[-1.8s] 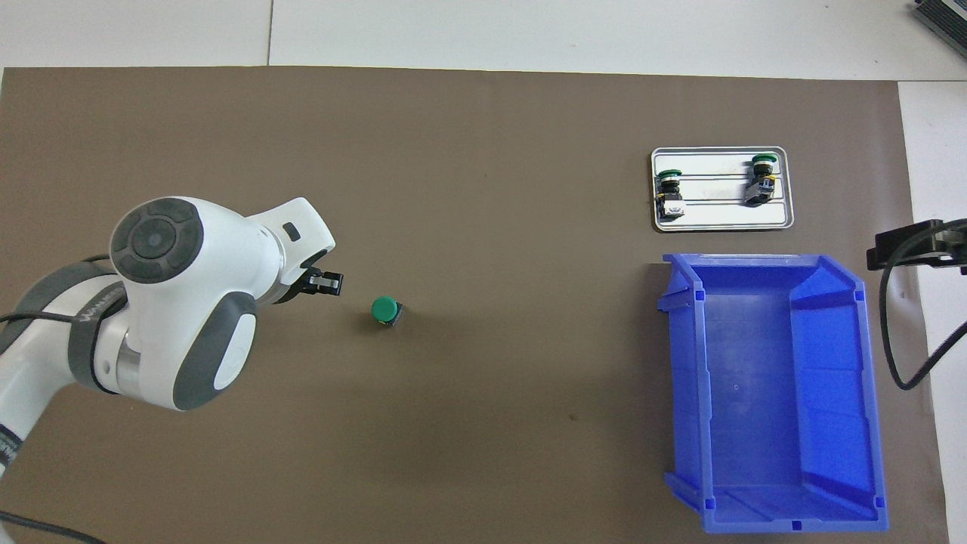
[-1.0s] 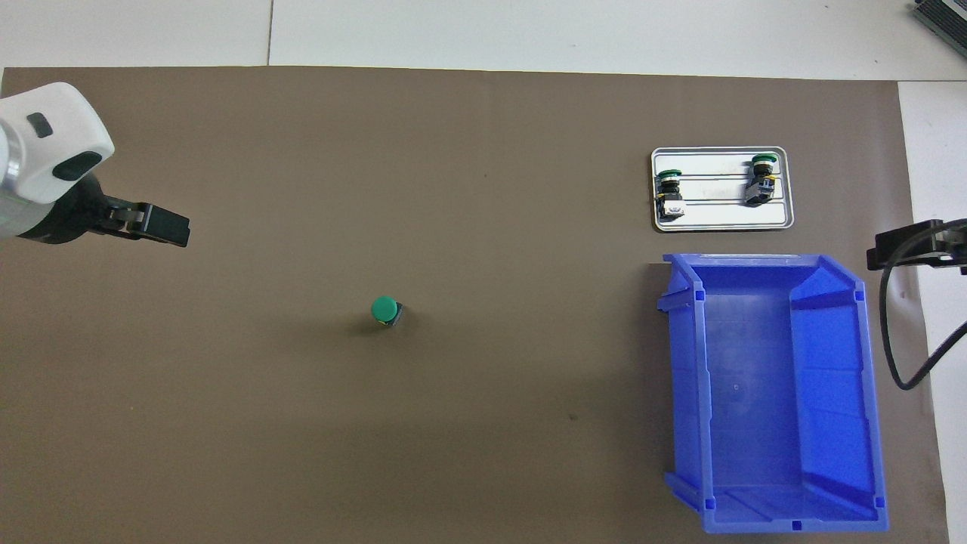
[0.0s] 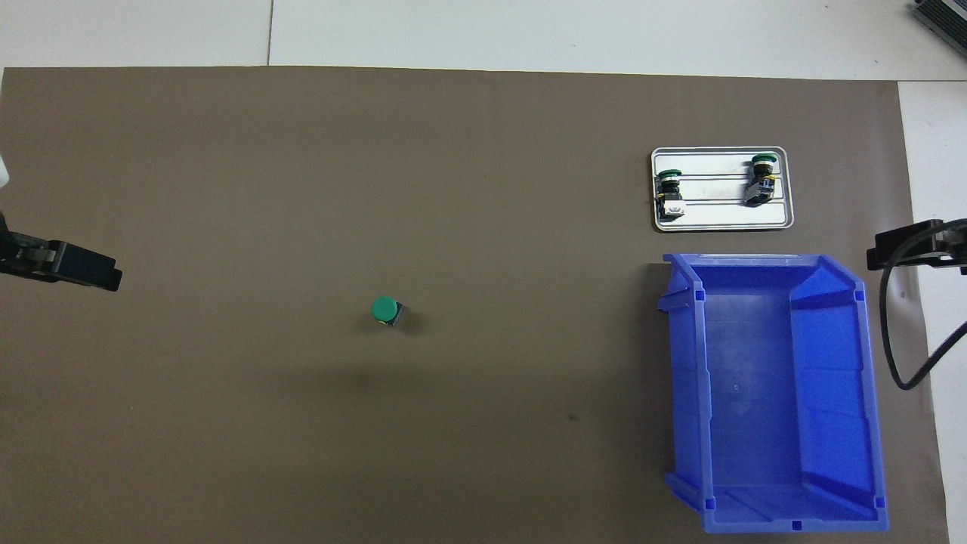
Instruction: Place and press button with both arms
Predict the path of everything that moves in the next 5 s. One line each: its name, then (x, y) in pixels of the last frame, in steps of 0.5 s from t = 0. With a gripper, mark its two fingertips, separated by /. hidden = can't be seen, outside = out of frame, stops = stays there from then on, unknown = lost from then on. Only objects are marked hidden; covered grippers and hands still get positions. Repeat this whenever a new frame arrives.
robot's right gripper: (963, 264)/(875, 260) (963, 264)/(875, 260) (963, 264)/(875, 260) (963, 264)/(875, 260) (963, 264)/(875, 260) (959, 265)/(872, 262) (828, 260)/(745, 263) (604, 272)/(533, 266) (484, 293)/(424, 275) (420, 300)/(368, 275) (409, 308)/(357, 285)

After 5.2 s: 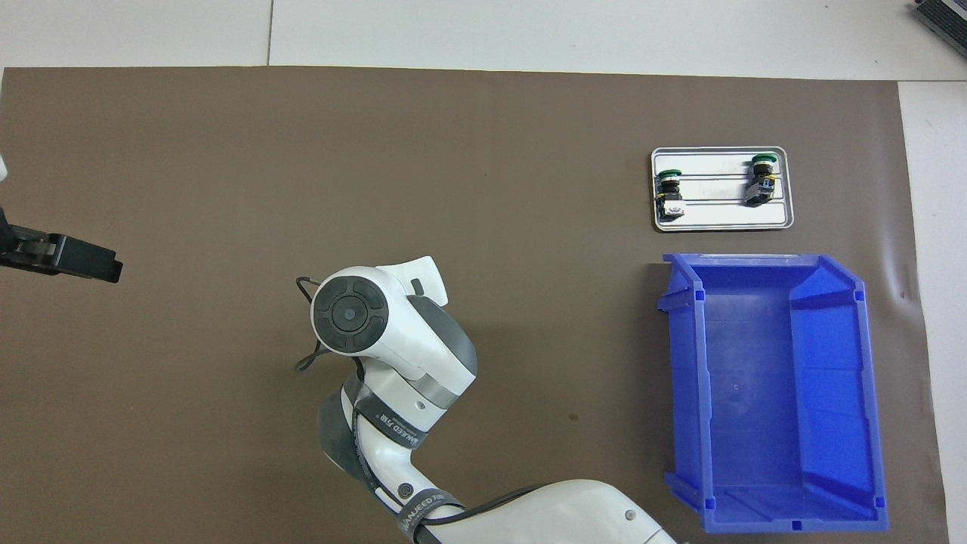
robot's right gripper: (415, 310)/(364, 288) (416, 315)/(366, 294) (410, 315)/(366, 298) (399, 309)/(381, 302) (405, 292)/(386, 284) (499, 245)/(476, 237) (701, 221)/(675, 219) (771, 297)/(748, 298) (780, 331)/(759, 333) (766, 345)/(746, 347) (789, 335)/(737, 337)

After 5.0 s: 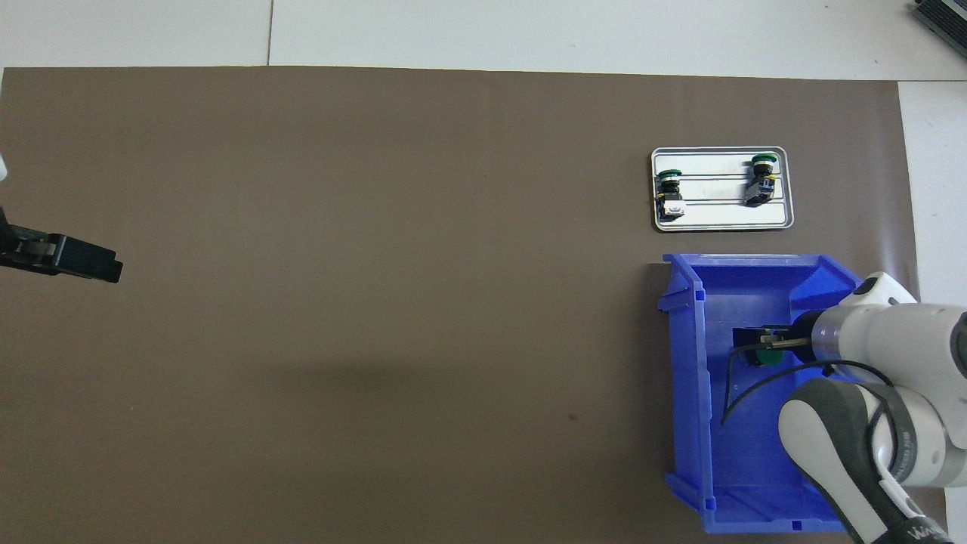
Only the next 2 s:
robot's right gripper: (792, 333)/(738, 334) (856, 289)/(789, 289) (965, 262)/(879, 260) outside/(902, 249) outside/(895, 252)

